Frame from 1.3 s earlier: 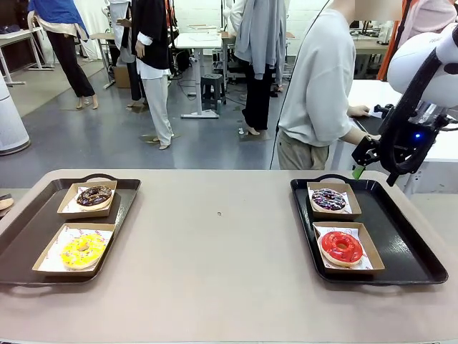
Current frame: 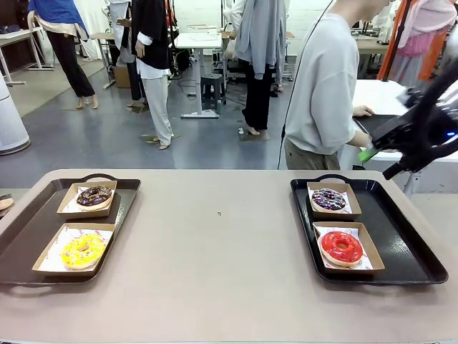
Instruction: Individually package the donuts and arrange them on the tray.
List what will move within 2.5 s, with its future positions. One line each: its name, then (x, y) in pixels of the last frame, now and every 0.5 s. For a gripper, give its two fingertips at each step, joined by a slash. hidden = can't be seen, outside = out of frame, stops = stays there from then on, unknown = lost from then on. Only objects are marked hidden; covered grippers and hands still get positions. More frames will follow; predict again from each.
robot's right gripper: (386, 176)/(363, 159) (449, 172)/(457, 136) (440, 198)/(445, 163) (433, 191)/(439, 157) (434, 195)/(439, 161) (434, 195)/(439, 161)

